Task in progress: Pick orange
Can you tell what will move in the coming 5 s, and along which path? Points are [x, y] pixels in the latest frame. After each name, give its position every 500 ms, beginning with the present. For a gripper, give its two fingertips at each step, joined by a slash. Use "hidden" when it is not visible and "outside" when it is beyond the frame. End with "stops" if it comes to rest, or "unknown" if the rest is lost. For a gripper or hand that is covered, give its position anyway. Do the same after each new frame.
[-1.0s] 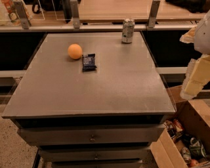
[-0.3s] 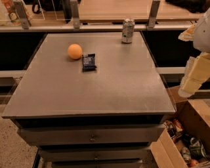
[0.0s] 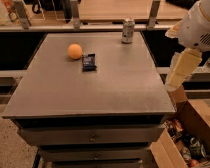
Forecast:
robot gripper: [169, 89]/[166, 35] [140, 85]/[142, 37] [115, 81]/[121, 39] [108, 78]/[116, 38] [101, 74]/[112, 37] [94, 70]/[107, 36] [88, 66]/[101, 34] [79, 66]/[92, 37] [72, 66]/[85, 39] [71, 66]/[84, 40] [69, 64]/[83, 40]

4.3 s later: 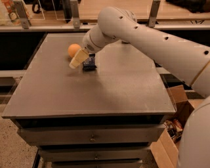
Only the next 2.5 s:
orange: [75, 52] [75, 52] [75, 52] [75, 50] [73, 47] [71, 44]
robot gripper: [72, 66]/[85, 39] [70, 65]/[83, 40] [68, 63]/[81, 40] [66, 60]/[79, 40] [65, 55]/[76, 38] [65, 50]/[74, 36]

